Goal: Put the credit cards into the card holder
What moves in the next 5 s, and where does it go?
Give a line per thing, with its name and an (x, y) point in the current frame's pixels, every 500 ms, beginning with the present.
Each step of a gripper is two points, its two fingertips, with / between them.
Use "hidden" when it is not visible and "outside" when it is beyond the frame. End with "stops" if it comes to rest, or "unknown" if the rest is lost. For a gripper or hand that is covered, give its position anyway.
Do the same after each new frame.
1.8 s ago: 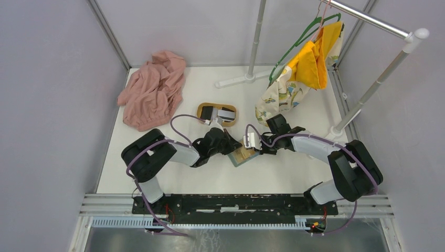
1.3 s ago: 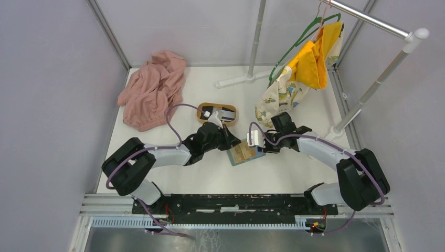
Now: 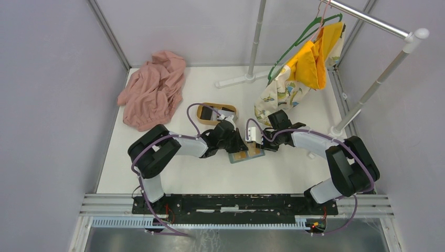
robot's left gripper: (248, 149)/(248, 149) (240, 140)/(242, 140) (216, 140)/(230, 141) (221, 148)/(227, 149) (238, 150)/(239, 150) (246, 148)/(246, 148) (244, 149)/(244, 149) (244, 148)/(244, 148) (243, 149)/(244, 149) (238, 148)/(241, 148) (230, 146)/(233, 145)
robot's right gripper: (263, 149)/(263, 144) (263, 146)/(263, 139) (253, 152)/(255, 138) (252, 149)/(260, 142) (253, 147)/(259, 143) (254, 146)/(258, 144) (253, 147)/(258, 145) (251, 146)/(254, 145) (250, 146)/(252, 146) (243, 152)/(245, 151) (240, 151)/(242, 149)

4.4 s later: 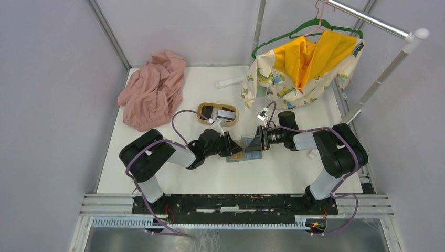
oval wooden card tray: (217, 114) (217, 114) (217, 114) (217, 114) (217, 114) (217, 114) (217, 114) (217, 114) (219, 119) (222, 124) (223, 125)
robot's left gripper: (239, 148)/(241, 148) (231, 147)/(235, 146) (213, 136)/(221, 135) (197, 128)/(208, 126) (187, 129)/(197, 125) (193, 114)/(200, 110) (197, 114)/(199, 113) (197, 114)/(199, 113) (197, 119)/(198, 118) (201, 123)/(202, 122) (203, 123)/(203, 123)
robot's right gripper: (244, 150)/(246, 150) (240, 152)/(242, 151) (245, 145)/(247, 137) (237, 135)/(233, 115) (212, 118)/(217, 110) (207, 112)/(214, 110) (206, 111)/(213, 112) (207, 110)/(211, 111) (207, 113)/(210, 114) (204, 117)/(207, 118) (206, 117)/(213, 116)

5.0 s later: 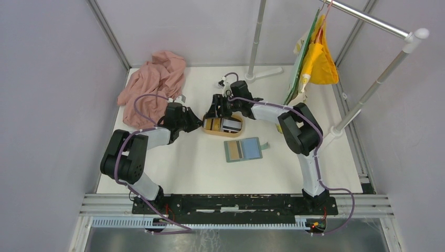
oval wooden card tray: (223, 125) (226, 126) (229, 127) (232, 126) (235, 126) stops
gold credit card: (216, 125) (218, 126) (221, 127) (224, 126) (228, 126) (230, 125) (231, 125) stops
robot's left gripper: (203, 123)/(203, 123) (206, 124)/(208, 123) (207, 124)/(210, 122) (211, 125)/(214, 123) (214, 125)/(218, 124) (215, 125)/(219, 123) (216, 124)/(220, 123) (215, 123)/(219, 122) (211, 120)/(215, 119) (207, 122)/(211, 121) (206, 124)/(210, 123)
robot's right gripper: (206, 117)/(213, 116) (207, 123)/(215, 124) (207, 121)/(215, 122) (212, 120)/(219, 121) (219, 118)/(224, 119) (225, 117)/(228, 117) (227, 122)/(231, 122) (223, 120)/(227, 121) (220, 121)/(224, 122) (222, 121)/(226, 122) (226, 118)/(229, 120)

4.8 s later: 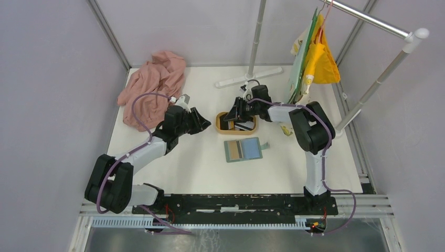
gold credit card: (232, 123) (234, 121) (236, 119) (238, 117) (240, 123) (240, 129) (240, 132) (238, 141) (238, 146) (239, 147) (245, 147)
robot's left gripper: (206, 124)/(210, 123) (205, 125)/(209, 124) (205, 124)/(209, 123) (208, 128)/(215, 126) (222, 137)/(228, 141) (234, 141)/(239, 146) (243, 139)/(243, 139) (238, 150)/(238, 150) (237, 155)/(237, 155) (234, 151)/(236, 154) (212, 148)/(223, 152)
robot's right gripper: (225, 119)/(228, 120) (229, 119)/(231, 119) (235, 117)/(235, 117) (238, 114)/(238, 114) (239, 127)/(239, 127) (239, 127)/(239, 127) (238, 130)/(238, 130) (242, 141)/(240, 132) (243, 144)/(241, 138) (242, 142)/(242, 142) (250, 142)/(250, 142)

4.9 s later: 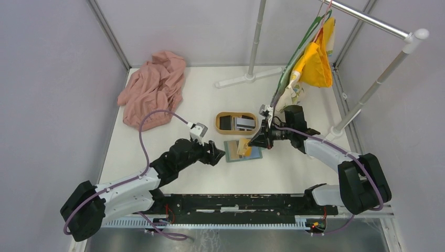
teal card holder: (243, 150) (243, 150) (243, 150) (243, 150) (245, 152) (247, 154) (247, 156) stops
gold credit card: (244, 148) (252, 144) (250, 148) (250, 147) (250, 149) (250, 152) (250, 155) (249, 157) stops
robot's left gripper: (213, 146)/(224, 151) (215, 155)/(224, 156) (218, 148)/(228, 148) (221, 146)/(230, 146) (225, 146)/(232, 147) (229, 147)/(234, 147) (231, 147)/(236, 148) stops
robot's right gripper: (248, 143)/(248, 143) (255, 140)/(255, 140) (254, 144)/(254, 144) (254, 142)/(254, 142) (254, 144)/(254, 144) (255, 147)/(255, 147) (253, 151)/(253, 151) (253, 153)/(253, 153) stops

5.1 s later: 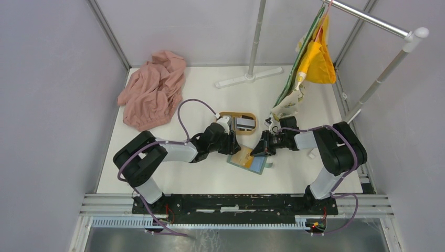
gold credit card: (246, 157) (246, 157) hidden hidden hidden hidden hidden (243, 146) (243, 147) (245, 150) (247, 150)
yellow and patterned garment on green hanger: (309, 61) (308, 61) (308, 61) (308, 61) (307, 61) (307, 61) (308, 62) (308, 62) (307, 66) (305, 67) (300, 70)
robot's left gripper: (233, 147)/(240, 148) (239, 152)/(244, 154) (257, 162)/(257, 162) (252, 158)/(256, 159) (247, 154)/(255, 157) (242, 151)/(252, 155) (224, 141)/(232, 143) (229, 142)/(237, 143) (233, 144)/(236, 145) (234, 148)/(238, 149) (236, 152)/(241, 152)
robot's right gripper: (251, 154)/(251, 154) (251, 154)/(252, 154) (251, 154)/(251, 154) (250, 153)/(252, 154) (249, 150)/(252, 151) (252, 146)/(256, 147) (254, 144)/(257, 142) (256, 147)/(256, 147) (250, 153)/(250, 153) (251, 150)/(251, 150) (249, 145)/(249, 145)

